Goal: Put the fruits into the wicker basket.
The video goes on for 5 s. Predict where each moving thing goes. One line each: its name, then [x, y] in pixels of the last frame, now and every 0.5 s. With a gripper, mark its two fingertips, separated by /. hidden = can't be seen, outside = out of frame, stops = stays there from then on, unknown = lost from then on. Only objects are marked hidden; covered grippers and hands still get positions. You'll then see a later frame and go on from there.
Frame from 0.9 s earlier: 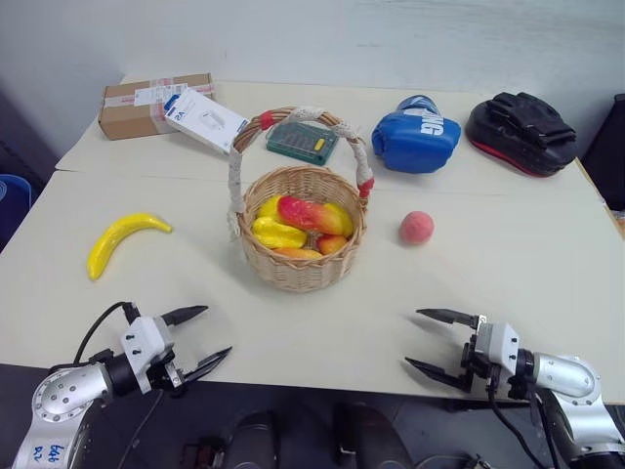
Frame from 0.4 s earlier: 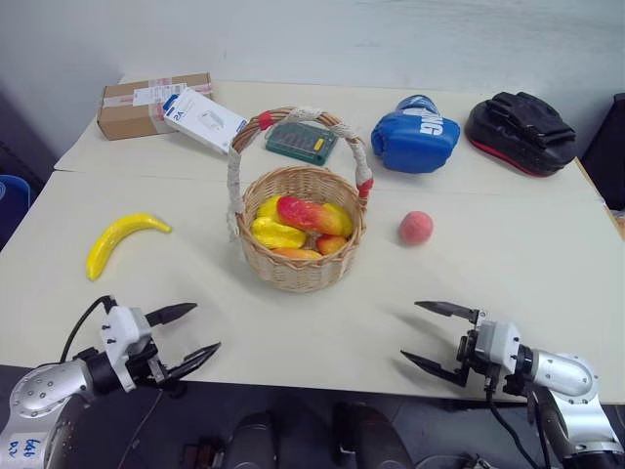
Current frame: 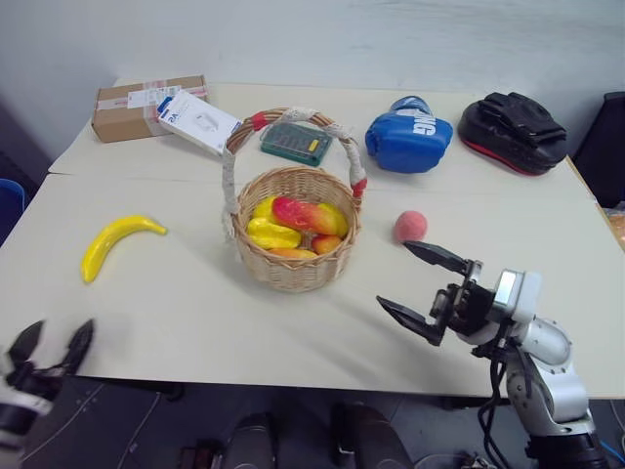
yellow banana: [115, 236] [124, 232] [119, 239] [120, 247] [183, 234] [246, 221] [283, 213] [283, 213] [279, 213] [266, 215] [271, 213]
pink peach: [410, 228] [419, 231] [409, 226] [403, 224] [401, 224] [399, 224] [397, 224] [397, 224] [396, 221] [317, 222] [280, 234]
wicker basket: [295, 210] [305, 210] [292, 209] [285, 209] [283, 210] [281, 210] [279, 210] [279, 210] [275, 210] [263, 211] [272, 209]
left gripper: [44, 320]/[94, 319] [17, 273]/[59, 261] [72, 262]/[93, 259] [104, 257]/[114, 263] [137, 248]/[148, 271] [171, 240]/[183, 279] [176, 245]/[187, 292] [190, 242]/[201, 292] [199, 243]/[208, 293] [193, 254]/[203, 302] [189, 255]/[202, 300]
right gripper: [402, 242]/[376, 296] [376, 231]/[355, 296] [380, 225]/[354, 286] [397, 224]/[366, 278] [446, 253]/[411, 297] [495, 282]/[456, 316] [512, 288]/[473, 313] [431, 225]/[402, 247] [400, 203]/[379, 223] [318, 199]/[302, 228] [302, 187]/[287, 230]

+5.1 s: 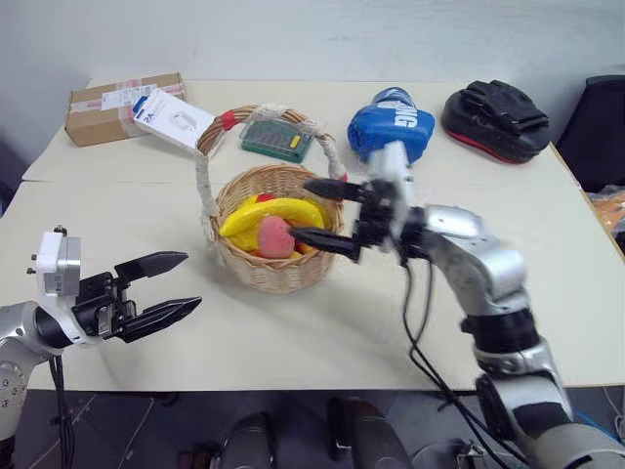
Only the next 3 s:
yellow banana: [272, 212] [263, 212] [262, 218] [350, 187] [405, 172] [429, 176] [448, 179]
pink peach: [275, 237] [259, 240] [259, 244] [330, 206] [387, 187] [411, 188] [431, 189]
wicker basket: [274, 209] [261, 210] [264, 213] [360, 176] [422, 165] [445, 173] [463, 180]
left gripper: [188, 255]/[202, 299] [183, 246]/[200, 289] [188, 233]/[206, 275] [205, 235]/[221, 275] [209, 251]/[222, 292] [208, 275]/[221, 318] [209, 307]/[223, 352]
right gripper: [303, 185]/[288, 231] [370, 170]/[355, 210] [304, 183]/[302, 195] [408, 164]/[404, 174] [464, 195]/[455, 215] [480, 243]/[466, 278] [443, 295]/[434, 344]

